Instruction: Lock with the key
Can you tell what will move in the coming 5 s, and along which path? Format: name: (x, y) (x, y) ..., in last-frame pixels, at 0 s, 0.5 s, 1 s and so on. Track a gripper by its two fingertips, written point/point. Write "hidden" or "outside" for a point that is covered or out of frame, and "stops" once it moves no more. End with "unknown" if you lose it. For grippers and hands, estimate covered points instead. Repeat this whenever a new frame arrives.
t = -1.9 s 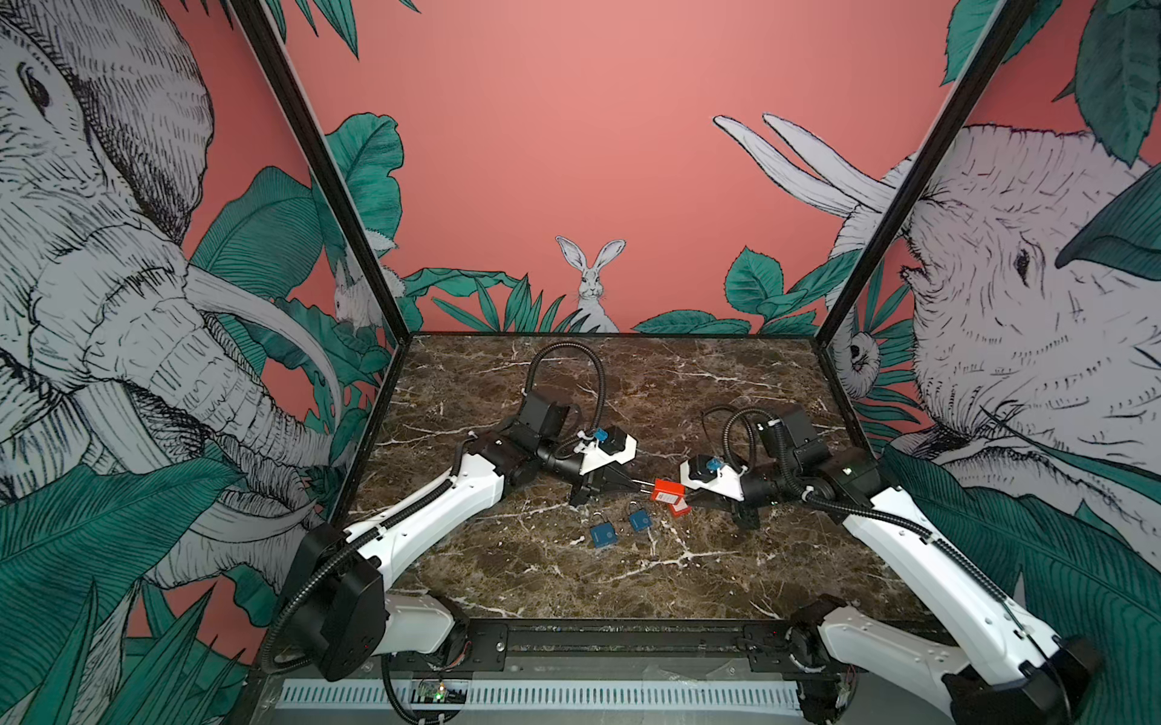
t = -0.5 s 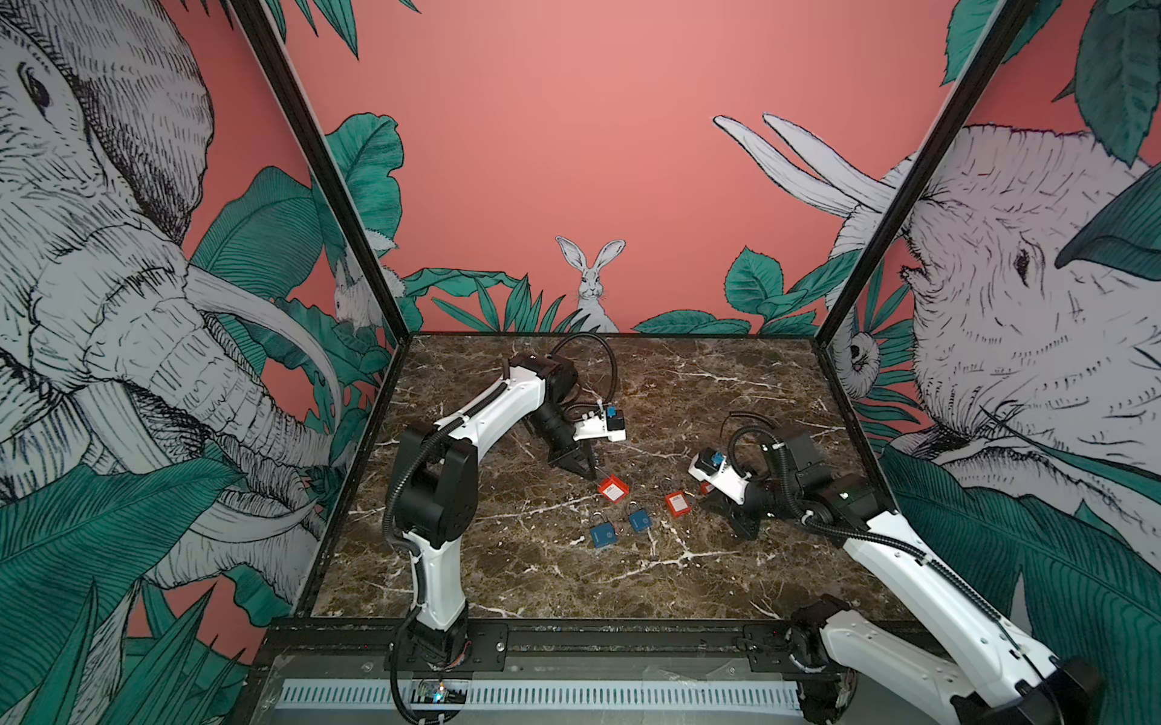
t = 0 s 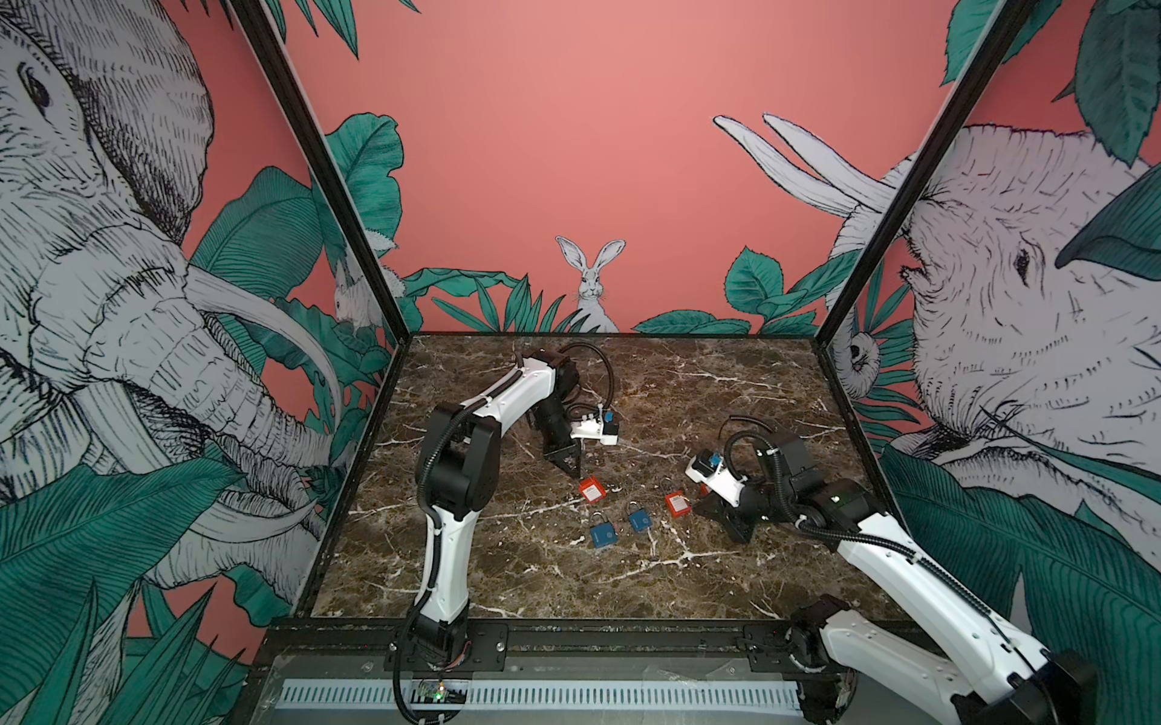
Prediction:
left gripper: (580, 475)/(575, 478) (575, 478)/(570, 482) (579, 469)/(571, 472) (583, 460)/(572, 463) (577, 434)/(562, 440) (541, 413)/(526, 433) (501, 435)/(495, 464) (483, 437)/(486, 469) (470, 459)/(477, 478) stops
right gripper: (693, 504)/(697, 511) (682, 507)/(686, 515) (674, 505)/(679, 513) (667, 502)/(672, 511) (647, 492)/(655, 504) (614, 480)/(625, 496) (595, 480)/(608, 498) (595, 478)/(608, 497) (619, 468)/(631, 488) stops

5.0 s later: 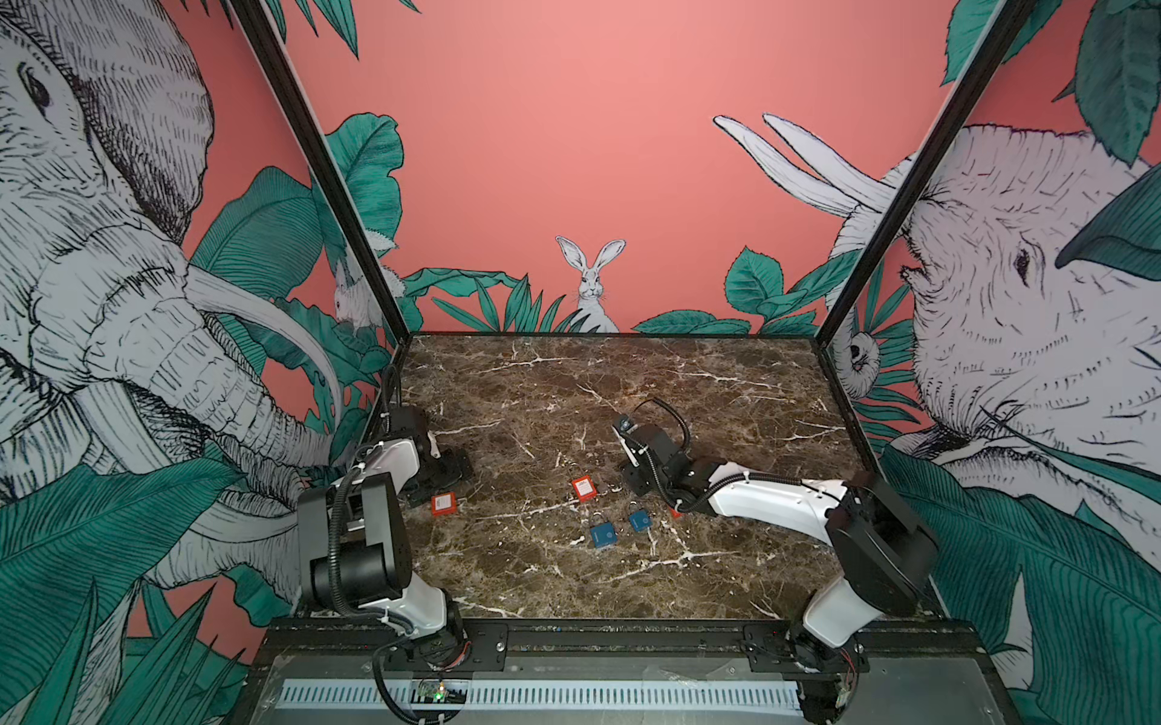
red padlock: (443, 504) (464, 497) (475, 515) (475, 515) (478, 516) (493, 519) (505, 520) (506, 520) (505, 520) (506, 520) (540, 510)
left gripper: (466, 455)/(472, 475) (495, 451)/(501, 466) (502, 460)/(508, 478) (490, 459)/(493, 478) (495, 466)/(500, 486) (509, 478)/(514, 496) (501, 460)/(506, 476) (468, 430)/(474, 447) (460, 427)/(465, 443) (460, 429)/(466, 445) (485, 433)/(492, 451)
right gripper: (620, 468)/(633, 489) (619, 468)/(633, 489) (619, 469)/(631, 491) (610, 473)/(624, 495) (606, 474)/(620, 496) (604, 476)/(619, 498) (575, 491)/(589, 506) (524, 517)/(540, 527) (507, 524)/(524, 533) (505, 528)/(521, 534) (539, 519)/(551, 525)

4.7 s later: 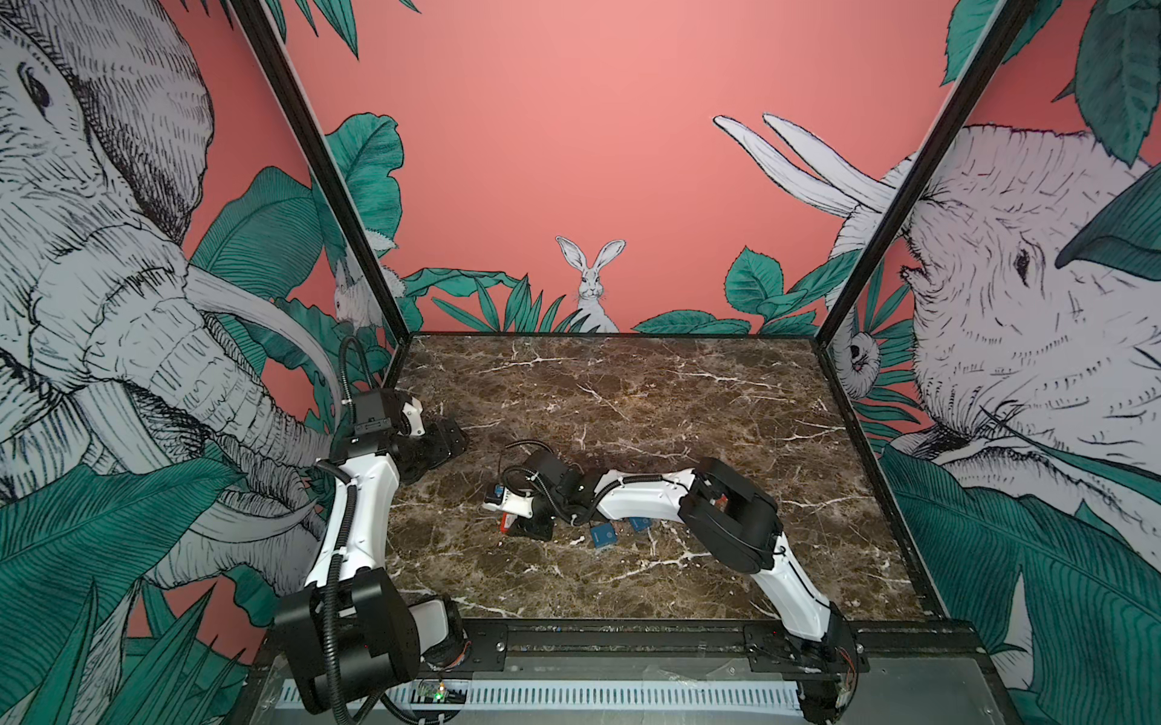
red padlock: (508, 520) (561, 504) (615, 488) (625, 490) (626, 491) (632, 490) (636, 493) (641, 493) stops
left gripper: (461, 430)/(466, 446) (501, 435)/(510, 454) (541, 440)/(553, 462) (580, 468)/(580, 490) (595, 478)/(595, 497) (604, 486)/(603, 493) (607, 488)/(605, 495) (612, 490)/(611, 497) (618, 491)/(616, 498) stops
right gripper: (506, 529)/(521, 535) (561, 512)/(571, 518) (615, 495)/(620, 502) (626, 495)/(629, 504) (626, 497)/(629, 506) (630, 498)/(632, 509) (640, 499)/(644, 508) (641, 501)/(642, 509) (643, 502)/(644, 510) stops

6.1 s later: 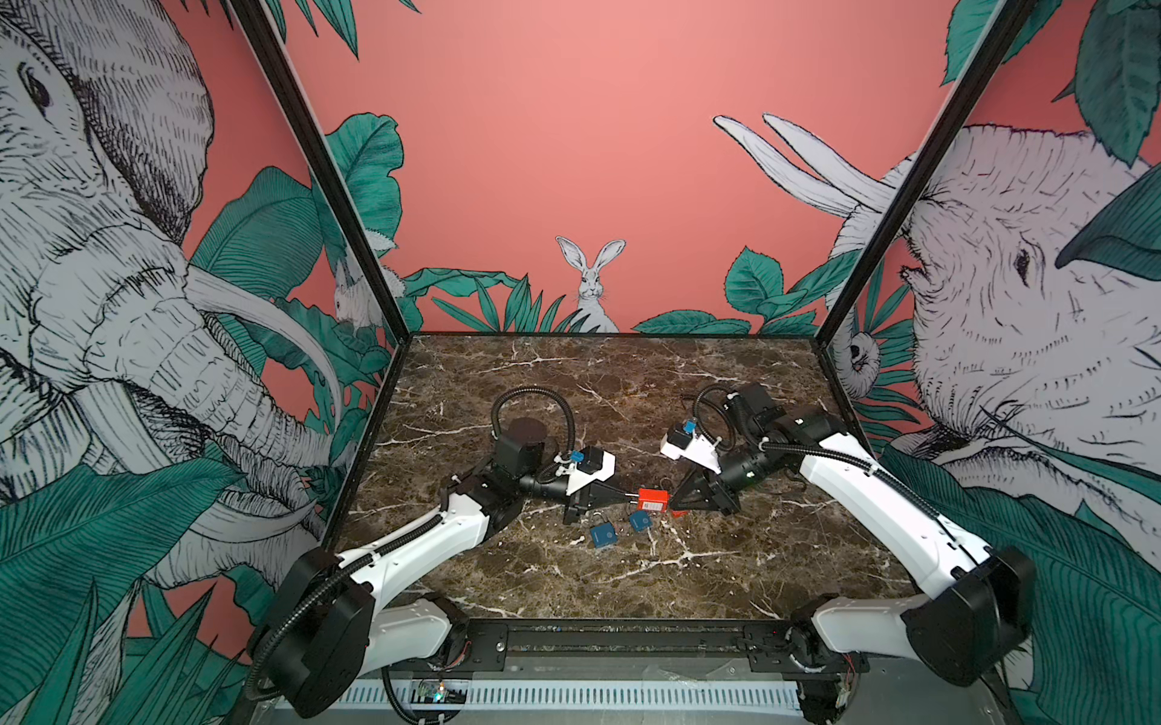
red padlock: (651, 498) (655, 497) (659, 495) (655, 493) (655, 478) (646, 472) (635, 476) (630, 478) stops
left gripper: (629, 495)/(628, 500) (634, 491)/(632, 498) (639, 488)/(637, 495) (636, 485)/(634, 492) (638, 468)/(635, 475) (631, 461)/(626, 467) (625, 462)/(620, 467) (623, 464)/(617, 468) (622, 454)/(614, 458) (622, 442)/(611, 446) (593, 419)/(573, 430)
right gripper: (669, 500)/(669, 507) (673, 498)/(674, 505) (677, 495)/(678, 502) (680, 495)/(681, 504) (689, 489)/(692, 498) (706, 495)/(709, 504) (706, 497)/(710, 506) (701, 501)/(705, 509) (695, 493)/(700, 502) (688, 482)/(695, 493) (652, 461)/(663, 478)

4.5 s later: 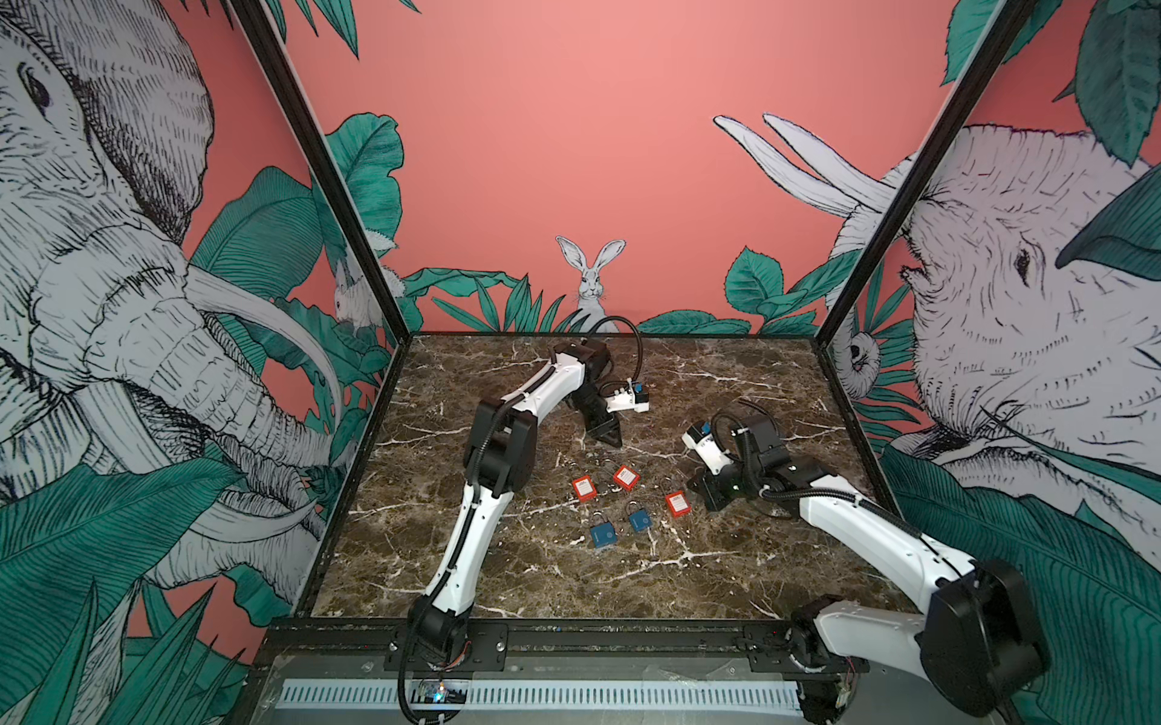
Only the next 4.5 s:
left gripper: (622, 442)/(611, 446) (593, 419)/(573, 430) (574, 428)/(553, 446) (570, 437)/(549, 454) (559, 443)/(538, 461) (543, 445)/(522, 468) (528, 443)/(511, 471) (520, 445)/(508, 468) (512, 448)/(505, 466) (506, 449)/(502, 464)
right gripper: (688, 482)/(695, 493) (652, 461)/(663, 478) (629, 462)/(640, 480) (626, 468)/(636, 486) (628, 463)/(638, 482) (629, 456)/(641, 476) (640, 458)/(652, 478) (675, 453)/(684, 473) (710, 449)/(715, 468) (738, 446)/(740, 464)

